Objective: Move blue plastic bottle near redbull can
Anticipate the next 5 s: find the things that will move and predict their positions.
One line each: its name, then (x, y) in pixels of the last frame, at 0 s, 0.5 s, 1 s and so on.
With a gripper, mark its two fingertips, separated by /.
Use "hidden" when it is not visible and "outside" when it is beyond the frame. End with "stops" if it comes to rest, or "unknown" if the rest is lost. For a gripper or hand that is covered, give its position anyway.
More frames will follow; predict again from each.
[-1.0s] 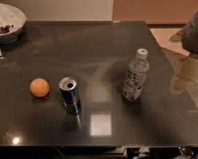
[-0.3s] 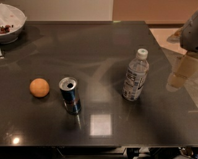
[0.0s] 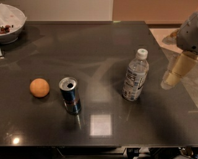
clear plastic bottle with white cap: (136, 76) (136, 76) (136, 76) (135, 77) (134, 78) (132, 80) (131, 75) (123, 73) (114, 70) (105, 78) (101, 84)
robot gripper: (164, 87)/(162, 41) (156, 88)/(152, 43) (148, 91)/(143, 46) (138, 100)/(133, 55) (133, 99)/(130, 61) (128, 88)/(128, 68) (127, 82)/(127, 63) (119, 79)/(119, 60) (111, 77)/(112, 57) (102, 86)/(102, 66) (97, 92)/(98, 72)

